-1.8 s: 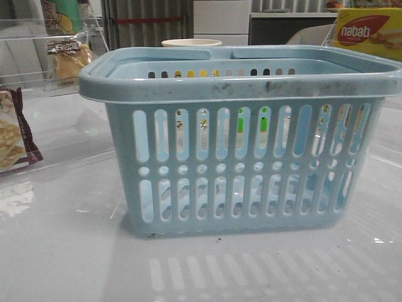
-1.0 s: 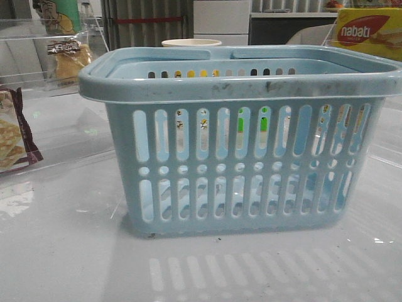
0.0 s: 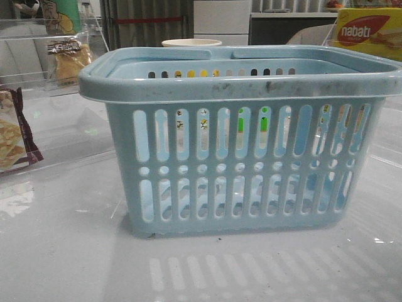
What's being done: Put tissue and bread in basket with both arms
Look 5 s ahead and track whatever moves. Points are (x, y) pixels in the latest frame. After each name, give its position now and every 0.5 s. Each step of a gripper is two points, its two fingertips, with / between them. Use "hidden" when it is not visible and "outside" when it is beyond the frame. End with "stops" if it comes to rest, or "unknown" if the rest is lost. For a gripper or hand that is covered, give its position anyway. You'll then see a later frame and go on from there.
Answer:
black tissue pack: hidden hidden hidden hidden hidden hidden hidden hidden (280, 153) (278, 163) (277, 177)

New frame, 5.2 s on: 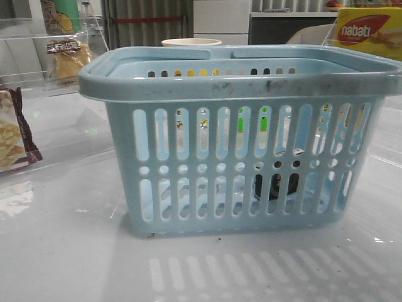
packaged bread: (69, 61) (69, 61) (70, 60) (72, 59) (66, 32) hidden hidden (175, 141) (176, 168) (177, 187) (177, 187)
black tissue pack: (277, 177) (277, 177) (277, 177) (277, 177) (277, 177) (277, 177) (277, 177) (295, 188) (302, 194) stops
left gripper: outside (51, 33)/(43, 26) (59, 41)/(49, 35) (70, 54)/(59, 50) (61, 25)/(52, 23) outside outside (221, 3)/(214, 3) outside outside outside

